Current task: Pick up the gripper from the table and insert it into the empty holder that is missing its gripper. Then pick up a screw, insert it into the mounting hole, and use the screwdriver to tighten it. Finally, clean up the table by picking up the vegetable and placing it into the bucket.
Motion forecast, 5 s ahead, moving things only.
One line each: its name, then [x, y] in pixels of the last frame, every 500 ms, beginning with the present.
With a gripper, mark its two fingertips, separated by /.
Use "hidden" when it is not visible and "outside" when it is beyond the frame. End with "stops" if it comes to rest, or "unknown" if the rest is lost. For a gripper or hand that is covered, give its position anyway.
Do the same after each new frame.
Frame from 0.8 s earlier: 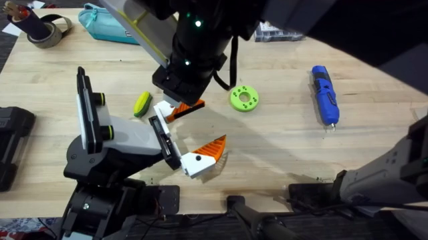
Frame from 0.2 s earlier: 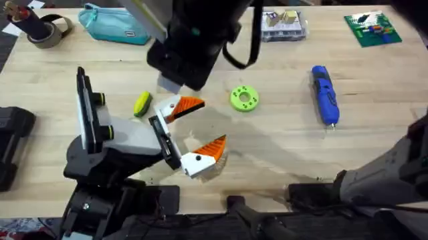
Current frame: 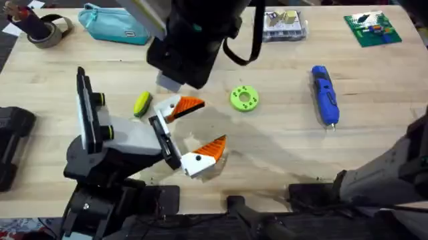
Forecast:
robot's right gripper: [173, 79]/[173, 79] [165, 99]/[165, 99] [165, 100]/[165, 100] [168, 103]/[168, 103] [170, 100]/[170, 100] [170, 103]/[170, 103] [170, 103]/[170, 103] [170, 104]/[170, 104] [170, 105]/[170, 105] [173, 107]/[173, 107] [173, 107]/[173, 107]

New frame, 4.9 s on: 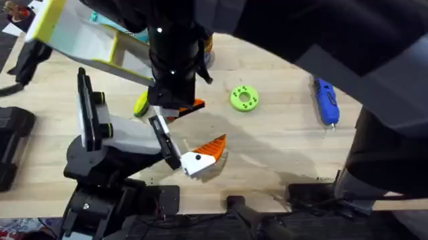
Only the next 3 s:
robot's right gripper: [173, 107]/[173, 107] [175, 108]/[175, 108] [175, 108]/[175, 108] [174, 108]/[174, 108] [173, 117]/[175, 95] [168, 116]/[175, 75] [179, 98]/[194, 60]

